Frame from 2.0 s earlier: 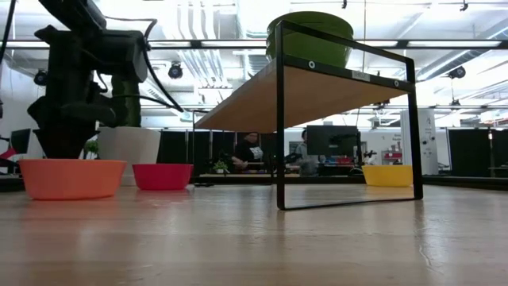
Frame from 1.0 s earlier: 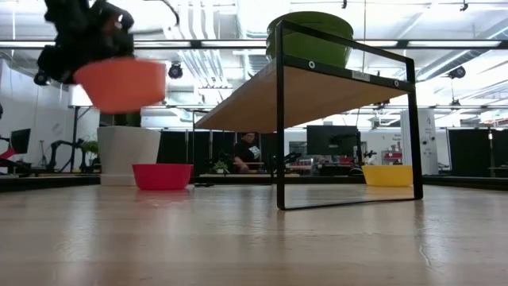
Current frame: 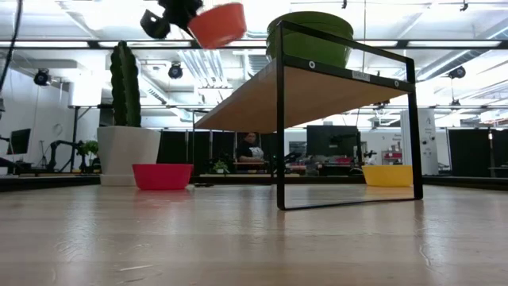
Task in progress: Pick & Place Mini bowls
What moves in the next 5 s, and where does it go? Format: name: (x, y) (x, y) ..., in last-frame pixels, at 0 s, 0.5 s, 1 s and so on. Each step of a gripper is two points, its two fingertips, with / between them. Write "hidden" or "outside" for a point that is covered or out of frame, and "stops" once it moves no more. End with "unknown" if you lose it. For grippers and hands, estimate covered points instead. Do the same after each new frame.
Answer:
orange mini bowl: (218, 25) (235, 69) (239, 97) stops
robot's left gripper: (200, 37)/(200, 37) (222, 82)/(222, 82) (226, 106)/(226, 106) (223, 108)/(226, 106) (226, 86)/(233, 82) (229, 29)/(234, 21) outside outside stops
robot's right gripper: outside outside outside outside outside (338, 24)/(339, 26) (354, 78)/(363, 83) (366, 126)/(375, 129) (376, 151)/(385, 154) (382, 162)/(389, 163) (387, 178)/(392, 178)

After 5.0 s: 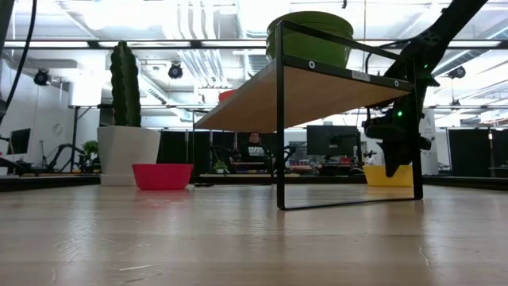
yellow mini bowl: (389, 176) (388, 169) (358, 120) hidden (253, 57) (249, 70) (243, 85) (240, 91) stops
robot's left gripper: outside outside outside outside outside outside outside outside (183, 9)/(188, 1) (150, 65)/(155, 60) (139, 119)/(140, 116)
robot's right gripper: (387, 178)/(392, 178) (375, 160)/(375, 160) (348, 109)/(348, 109) (311, 46)/(311, 46) (273, 28)/(273, 28) (249, 58)/(249, 58) (250, 77)/(250, 77) (248, 80)/(248, 81) (251, 33)/(251, 39) outside outside

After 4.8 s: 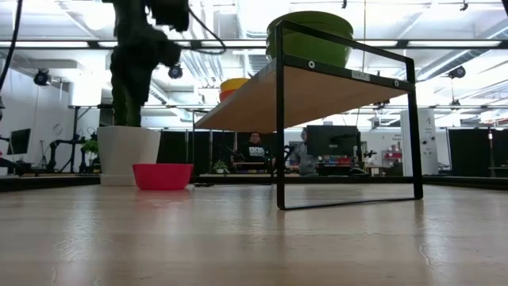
pink-red mini bowl: (163, 176) (163, 176) (163, 176) (164, 176) (167, 176) (167, 176) (155, 169) (135, 156) (170, 127) (205, 97) (240, 68)
robot's left gripper: (143, 101)/(146, 98) (151, 132)/(151, 129) (155, 145)/(153, 144) (148, 160)/(144, 160) (157, 153)/(154, 153) (158, 161)/(155, 164) (156, 168)/(155, 169) (136, 147)/(136, 147) (163, 87)/(163, 87) (209, 27)/(209, 27) (242, 55)/(242, 55)

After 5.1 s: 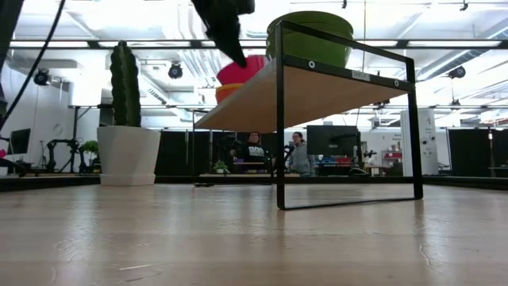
pink-red mini bowl: (241, 73) (239, 83) (237, 84) (237, 87) (237, 88) (237, 89) (237, 92) stops
robot's left gripper: (244, 62)/(244, 62) (242, 74)/(242, 74) (239, 76)/(238, 76) (233, 56)/(232, 55) (238, 66)/(238, 65) (241, 72)/(241, 70) (241, 68)/(241, 68) (240, 67)/(241, 66) (235, 19)/(235, 18) outside outside

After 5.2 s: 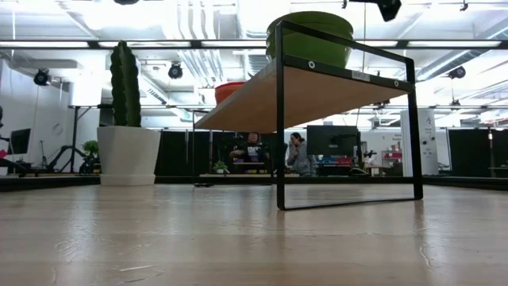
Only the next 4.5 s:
robot's left gripper: outside outside (128, 21)/(128, 21) (123, 38)/(123, 38) (123, 66)/(123, 66) (128, 83)/(128, 83) stops
robot's right gripper: outside (372, 7)/(372, 7) (393, 30)/(393, 30) (405, 41)/(405, 41) (394, 77)/(394, 77) (390, 92)/(390, 92) stops

